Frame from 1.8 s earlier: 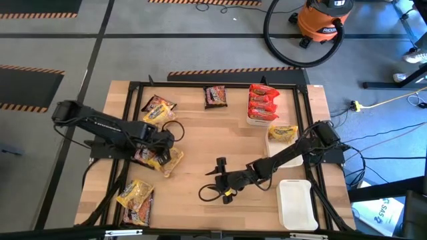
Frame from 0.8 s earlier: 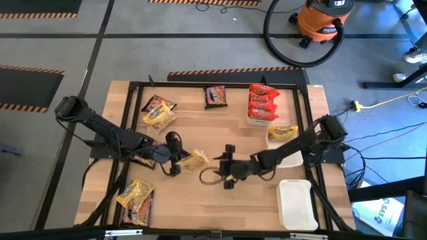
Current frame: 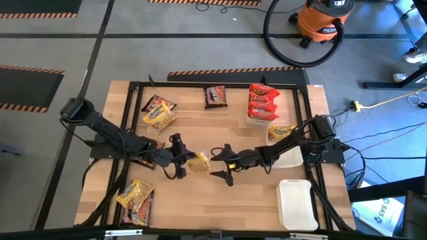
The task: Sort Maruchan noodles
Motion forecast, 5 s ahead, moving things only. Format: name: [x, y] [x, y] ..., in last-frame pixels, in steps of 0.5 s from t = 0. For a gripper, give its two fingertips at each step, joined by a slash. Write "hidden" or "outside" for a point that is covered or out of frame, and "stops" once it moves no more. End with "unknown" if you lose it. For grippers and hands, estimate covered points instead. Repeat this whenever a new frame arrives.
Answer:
yellow noodle packet: [198, 162] [199, 159] [201, 157] [201, 156] [202, 156] [204, 156] [211, 158] [217, 160] [221, 162] [213, 163] [209, 165]
robot's left gripper: [197, 155]/[197, 155] [198, 154]/[198, 154] [200, 149]/[200, 149] [202, 154]/[202, 154] [202, 154]/[202, 156] [199, 151]/[199, 160] [192, 156]/[192, 166] [200, 152]/[201, 163] [209, 157]/[210, 170] [212, 160]/[211, 173] [211, 164]/[210, 173]
robot's right gripper: [209, 173]/[210, 160] [207, 168]/[210, 155] [206, 169]/[208, 157] [205, 163]/[208, 152] [207, 164]/[207, 159] [208, 160]/[209, 155] [222, 159]/[223, 153] [233, 162]/[232, 156] [220, 170]/[220, 163] [215, 171]/[214, 164] [209, 172]/[208, 165]

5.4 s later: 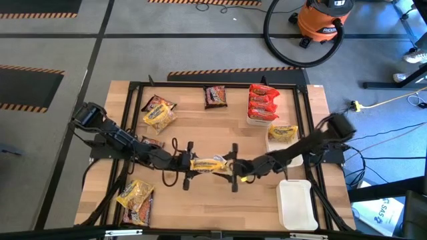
yellow noodle packet: [208, 165] [209, 165] [211, 162] [213, 160] [213, 159] [213, 159] hidden hidden hidden hidden [286, 141]
robot's left gripper: [211, 165]/[210, 170] [207, 163]/[207, 169] [209, 160]/[209, 165] [208, 158]/[208, 164] [208, 155]/[208, 160] [208, 158]/[208, 163] [208, 157]/[208, 162] [205, 160]/[205, 165] stops
robot's right gripper: [212, 173]/[213, 161] [230, 176]/[231, 162] [215, 172]/[216, 155] [206, 167]/[208, 152] [211, 169]/[211, 155] [211, 164]/[211, 152] [212, 160]/[212, 156] [234, 156]/[234, 151] [264, 147]/[264, 143] [283, 144]/[283, 140] [279, 145]/[279, 141]

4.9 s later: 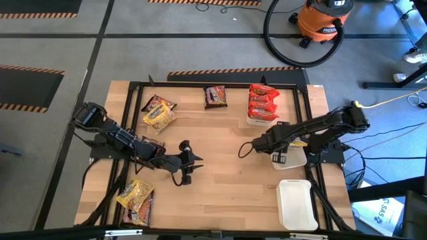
robot's left gripper: [203, 160]/[203, 165] [203, 160]/[203, 165] [203, 163]/[203, 168] [203, 163]/[203, 168] [203, 163]/[203, 168] [204, 161]/[205, 166] [203, 151]/[204, 160] [172, 113]/[177, 120] [155, 105]/[160, 109] [154, 109]/[159, 113] [162, 117]/[163, 118]
robot's right gripper: [281, 145]/[282, 141] [276, 143]/[277, 138] [275, 140]/[277, 129] [270, 138]/[271, 128] [269, 137]/[271, 126] [246, 137]/[248, 127] [227, 154]/[228, 144] [222, 162]/[223, 152] stops

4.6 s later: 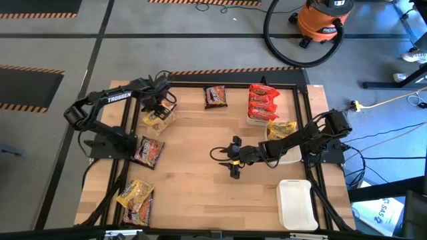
yellow noodle packet: [159, 119] [163, 124] [176, 141] [190, 162] [203, 178] [205, 178] [206, 177] [209, 176] [211, 177] [214, 178] [215, 181]
robot's left gripper: [154, 110]/[159, 114] [164, 118]/[164, 118] [177, 131]/[177, 131] [195, 158]/[195, 158] [208, 168]/[207, 170] [204, 172]/[203, 176] [199, 180]/[198, 185] [200, 179]/[200, 184] [201, 177]/[201, 181] stops
robot's right gripper: [219, 163]/[220, 153] [219, 163]/[220, 153] [218, 164]/[219, 154] [217, 167]/[218, 157] [220, 171]/[221, 160] [215, 164]/[218, 152] [208, 164]/[212, 154] [208, 177]/[210, 167] [209, 181]/[211, 173] [208, 182]/[211, 175] [208, 181]/[209, 177]

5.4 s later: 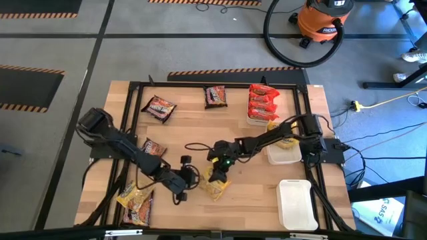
yellow noodle packet: [214, 183] [225, 175] [262, 168] [270, 160] [277, 153] [283, 146] [282, 142] [282, 139] stops
robot's left gripper: [199, 177]/[199, 182] [193, 179]/[192, 184] [194, 179]/[193, 184] [194, 177]/[194, 182] [195, 176]/[194, 181] [195, 176]/[195, 181] [195, 176]/[194, 182] [195, 178]/[194, 183] [194, 178]/[194, 183] [195, 178]/[194, 183] [191, 181]/[190, 186]
robot's right gripper: [209, 181]/[209, 178] [222, 176]/[222, 172] [257, 169]/[256, 164] [285, 151]/[285, 146] [285, 147]/[284, 141] [279, 147]/[278, 142] [277, 146]/[276, 140] [277, 145]/[277, 136] [277, 142]/[277, 130] [276, 145]/[277, 133] [243, 159]/[244, 146]

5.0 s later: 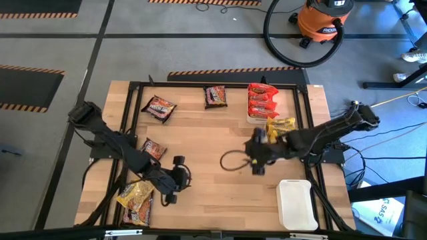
yellow noodle packet: [135, 195] [134, 195] [133, 196] [134, 195] [136, 193] [139, 189] [147, 185] [177, 182] [207, 179] [213, 179] [216, 180]
robot's left gripper: [191, 181]/[190, 186] [162, 188]/[163, 194] [163, 177]/[164, 184] [172, 185]/[171, 193] [132, 204]/[133, 211] [135, 197]/[136, 204] [145, 194]/[145, 198] [176, 191]/[176, 191] [209, 190]/[209, 191] [200, 184]/[198, 189] [206, 186]/[205, 191]
robot's right gripper: [243, 159]/[244, 146] [234, 176]/[233, 162] [234, 176]/[233, 162] [234, 176]/[233, 162] [233, 174]/[233, 160] [231, 173]/[231, 160] [230, 175]/[230, 161] [229, 175]/[230, 162] [230, 178]/[230, 164] [229, 178]/[230, 164] [224, 178]/[225, 165]

